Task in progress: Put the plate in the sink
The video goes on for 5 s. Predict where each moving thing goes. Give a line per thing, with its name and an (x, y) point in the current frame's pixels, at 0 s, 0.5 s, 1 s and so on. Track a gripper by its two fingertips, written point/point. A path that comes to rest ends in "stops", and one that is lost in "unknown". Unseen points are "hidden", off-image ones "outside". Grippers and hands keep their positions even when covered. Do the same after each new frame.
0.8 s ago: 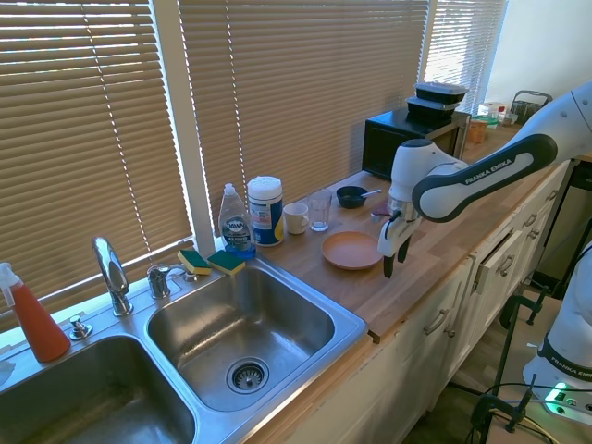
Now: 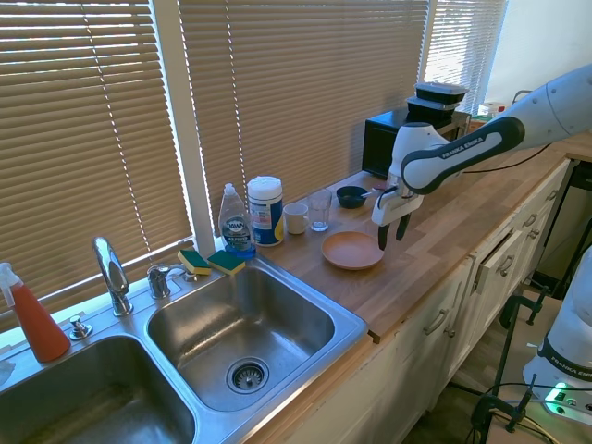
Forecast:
orange plate: (352, 250) (352, 250) (352, 250) (352, 250) (350, 251) (348, 251) (345, 250) (343, 247) (326, 258) (296, 281) (266, 305)
gripper: (397, 242)/(381, 251) (386, 238)/(370, 242) (370, 239)/(355, 242) (364, 240)/(350, 243) (364, 243)/(353, 245) (362, 245)/(357, 246) (358, 246)/(357, 246) (357, 246)/(357, 246) (351, 234)/(351, 234) (339, 238)/(339, 238) (293, 279)/(293, 279)

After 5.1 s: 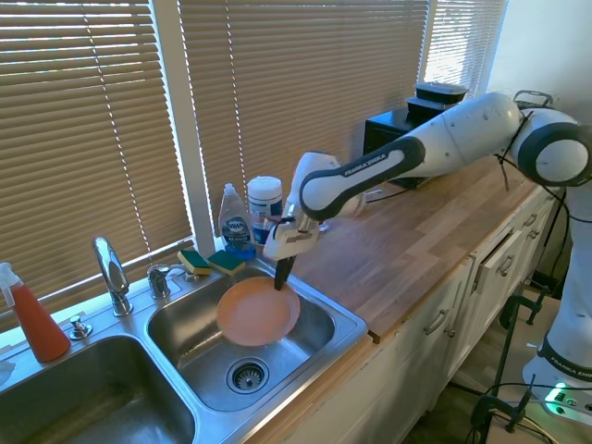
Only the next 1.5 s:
orange plate: (258, 311) (247, 342) (248, 351) (250, 355)
gripper: (282, 289)/(282, 289) (265, 318)/(265, 318) (263, 328)/(263, 328) (262, 326)/(259, 328)

